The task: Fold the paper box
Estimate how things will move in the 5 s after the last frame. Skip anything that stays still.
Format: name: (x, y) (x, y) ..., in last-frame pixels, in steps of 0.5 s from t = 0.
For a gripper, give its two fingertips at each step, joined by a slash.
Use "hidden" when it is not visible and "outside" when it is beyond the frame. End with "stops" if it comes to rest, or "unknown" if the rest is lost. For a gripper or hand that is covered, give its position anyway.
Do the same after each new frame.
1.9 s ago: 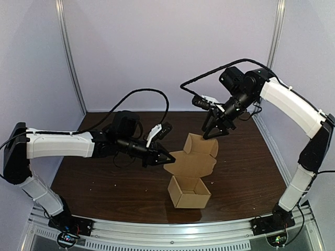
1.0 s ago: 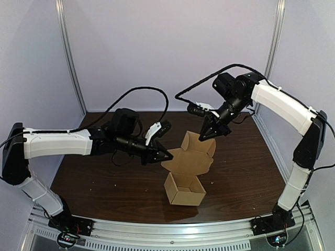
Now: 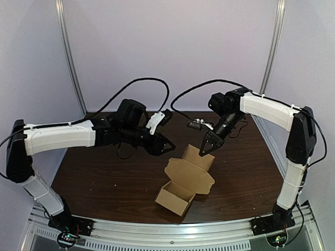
brown cardboard box: (186, 180) (189, 176) (190, 176) (192, 177) (192, 177) (193, 176) (196, 161) (198, 149) (197, 148) (195, 148) (196, 145)
left gripper: (175, 146)/(174, 149) (164, 154)/(163, 156) (173, 152)/(175, 157) (180, 160)/(180, 166) (187, 166)/(187, 169) (190, 164)/(189, 166) (190, 149)/(190, 151) (190, 136)/(190, 138) (188, 135)/(188, 137) (187, 135)/(187, 137) (188, 132)/(188, 134)
right gripper: (199, 154)/(201, 156) (204, 149)/(206, 151) (204, 149)/(206, 151) (204, 151)/(206, 153) (206, 150)/(208, 152) (216, 137)/(217, 141) (218, 129)/(221, 135) (215, 131)/(218, 137) (213, 132)/(215, 139) (209, 135)/(210, 142) (205, 136)/(206, 139)

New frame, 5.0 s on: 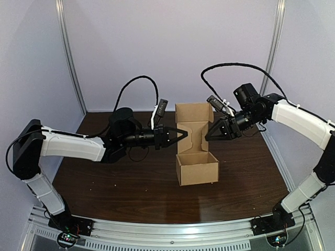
brown cardboard box: (195, 145) (198, 140) (198, 138) (198, 138) (189, 126) (182, 119) (186, 117) (188, 114) (188, 115) (192, 134) (195, 154)
left gripper: (187, 132)/(187, 134) (189, 127)/(189, 129) (191, 126)/(191, 128) (191, 126)/(191, 128) (181, 111)/(181, 113) (174, 104)/(174, 106) (179, 102)/(179, 104) (180, 99)/(180, 101) (180, 101)/(180, 103) (161, 110)/(167, 120) (155, 118)/(163, 132)
right gripper: (206, 136)/(206, 140) (202, 130)/(202, 132) (201, 128)/(201, 131) (203, 125)/(204, 128) (224, 93)/(224, 96) (216, 98)/(212, 104) (210, 99)/(206, 106) (205, 102)/(202, 109) (199, 109)/(197, 113) (200, 127)/(201, 130) (203, 147)/(204, 149)

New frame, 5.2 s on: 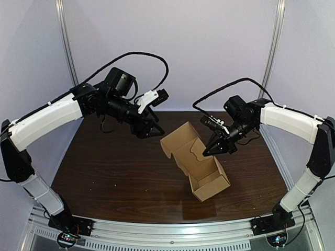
brown cardboard box: (195, 161) (189, 160) (180, 141) (178, 133) (178, 133) (178, 133) (178, 133) (178, 136) (170, 145) (171, 152) (172, 153)
left gripper: (159, 120)/(164, 133) (141, 121)/(151, 132) (140, 132)/(150, 138) (153, 131)/(161, 135) (158, 130)/(165, 133) (160, 131)/(166, 134) (162, 131)/(167, 133) (166, 128)/(167, 130) (163, 130)/(164, 132) (163, 139)/(164, 140) (164, 140)/(165, 142)
right gripper: (203, 153)/(204, 155) (197, 153)/(198, 155) (189, 136)/(190, 138) (187, 130)/(188, 132) (187, 130)/(188, 132) (187, 130)/(188, 132) (187, 130)/(188, 132) (188, 130)/(189, 133) (192, 126)/(191, 133) (184, 126)/(186, 129) (184, 128)/(186, 131)

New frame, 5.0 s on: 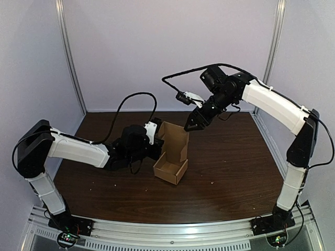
brown cardboard box: (172, 153) (174, 152) (173, 153) (171, 157) (169, 163) (169, 167) (169, 167) (169, 166) stops
left gripper: (163, 140)/(164, 142) (165, 140)/(166, 141) (165, 143)/(166, 144) (164, 148)/(165, 150) (158, 157)/(161, 159) (138, 164)/(145, 168) (130, 153)/(140, 158) (157, 153)/(163, 157) (162, 157)/(168, 161) (165, 149)/(170, 152) (164, 154)/(168, 158)
right gripper: (184, 128)/(186, 131) (183, 132)/(185, 134) (182, 133)/(184, 136) (179, 138)/(181, 141) (175, 150)/(177, 153) (174, 162)/(177, 164) (173, 180)/(176, 182) (178, 172)/(180, 176) (182, 155)/(183, 162) (182, 155)/(184, 159) (182, 160)/(184, 164)

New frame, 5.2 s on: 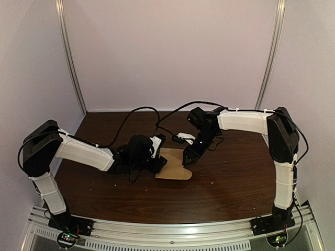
brown cardboard box: (171, 164) (171, 164) (171, 165) (171, 165) (171, 165) (171, 161) (170, 154) (169, 152) (170, 157) (169, 160) (172, 157)
left gripper: (163, 157)/(167, 161) (162, 155)/(167, 158) (161, 153)/(166, 156) (154, 153)/(159, 157) (138, 159)/(144, 163) (128, 160)/(136, 165) (126, 158)/(135, 165) (136, 161)/(145, 167) (149, 158)/(156, 163) (133, 171)/(143, 177) (131, 169)/(141, 175)
right gripper: (183, 163)/(184, 166) (182, 163)/(184, 166) (181, 163)/(183, 166) (180, 161)/(182, 163) (177, 153)/(179, 156) (177, 149)/(178, 151) (179, 147)/(180, 148) (179, 147)/(181, 150) (183, 146)/(185, 149) (183, 140)/(185, 142) (182, 141)/(184, 143)

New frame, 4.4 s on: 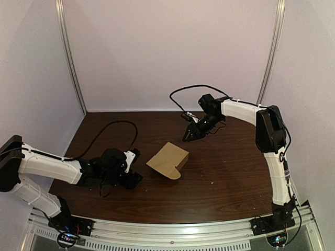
brown cardboard box: (169, 161) (171, 157) (174, 153) (171, 155) (168, 159) (169, 157) (170, 156) (173, 153) (181, 146) (189, 137) (184, 138)
left gripper: (133, 171)/(143, 177) (132, 169)/(141, 175) (130, 167)/(139, 173) (138, 167)/(147, 172) (150, 167)/(158, 172) (151, 166)/(159, 171) (146, 167)/(154, 172) (149, 166)/(157, 171) (157, 163)/(165, 167) (162, 160)/(171, 164) (166, 157)/(174, 161)
right gripper: (183, 140)/(185, 142) (182, 141)/(184, 143) (182, 142)/(184, 145) (183, 144)/(185, 146) (185, 145)/(187, 147) (178, 139)/(180, 142) (177, 145)/(179, 147) (182, 142)/(183, 144) (189, 141)/(191, 143) (197, 142)/(198, 144) (193, 142)/(194, 144)

